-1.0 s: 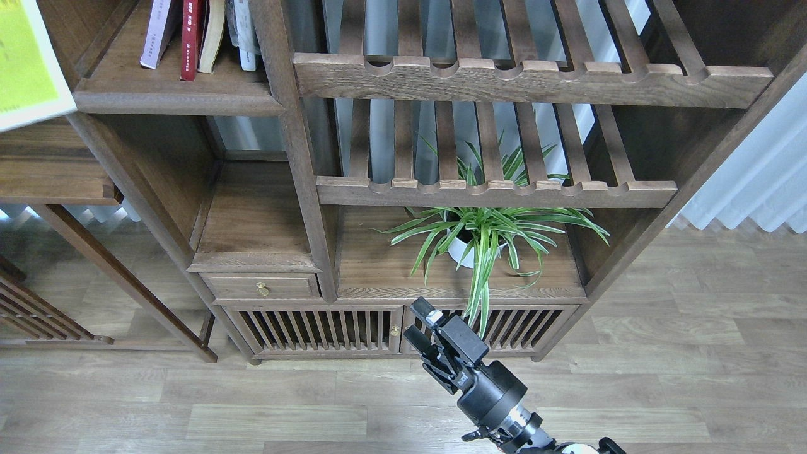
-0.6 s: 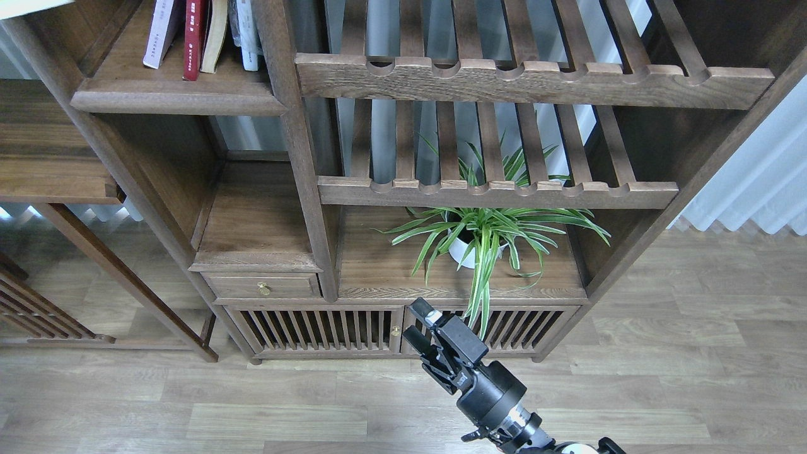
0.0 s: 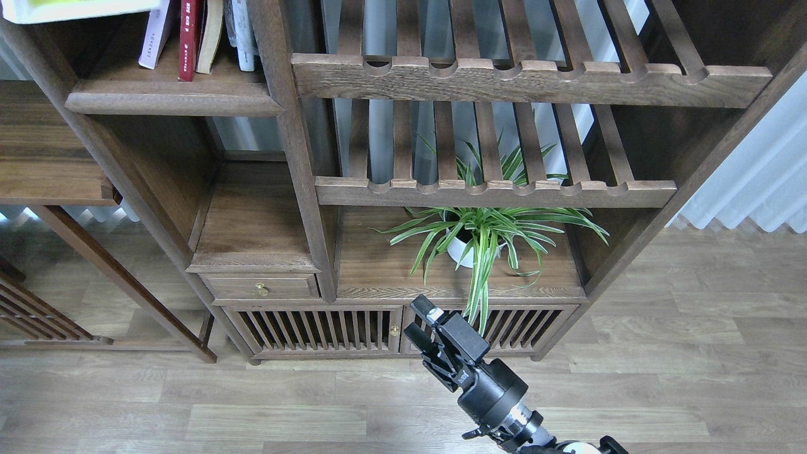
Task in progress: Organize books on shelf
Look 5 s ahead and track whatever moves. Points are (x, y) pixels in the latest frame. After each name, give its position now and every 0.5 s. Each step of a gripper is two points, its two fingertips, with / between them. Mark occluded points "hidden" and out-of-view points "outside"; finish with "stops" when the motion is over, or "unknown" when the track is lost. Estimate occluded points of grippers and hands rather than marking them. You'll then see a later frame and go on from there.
green and white book: (78, 9) (77, 4) (117, 2) (145, 6) (134, 13) (136, 18) (128, 32) (119, 37) stops
robot's left gripper: outside outside outside outside outside outside outside outside outside outside/(185, 30) (118, 32)/(177, 78)
robot's right gripper: (431, 291)/(386, 330) (431, 291)/(386, 330) (436, 285)/(390, 323) (436, 285)/(390, 323) (437, 283)/(391, 321) (438, 281)/(391, 319) (438, 280)/(391, 319) (440, 279)/(393, 318) (439, 265)/(391, 303) (447, 266)/(398, 302) (445, 262)/(396, 300)

